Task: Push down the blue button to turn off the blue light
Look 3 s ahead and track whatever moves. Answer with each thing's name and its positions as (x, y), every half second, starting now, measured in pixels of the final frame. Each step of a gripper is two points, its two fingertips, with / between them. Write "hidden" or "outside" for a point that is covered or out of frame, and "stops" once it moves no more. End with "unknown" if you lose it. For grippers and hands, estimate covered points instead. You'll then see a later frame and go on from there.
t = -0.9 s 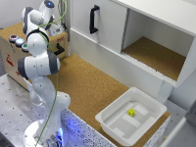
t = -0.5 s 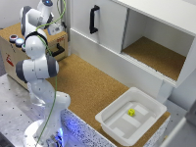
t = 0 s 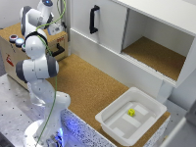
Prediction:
gripper: (43, 27)/(33, 31) (38, 28)/(29, 32) (30, 25)/(19, 28) (26, 27)/(14, 28) (19, 29)/(9, 29) (16, 30)/(15, 30) (18, 33)/(18, 33)

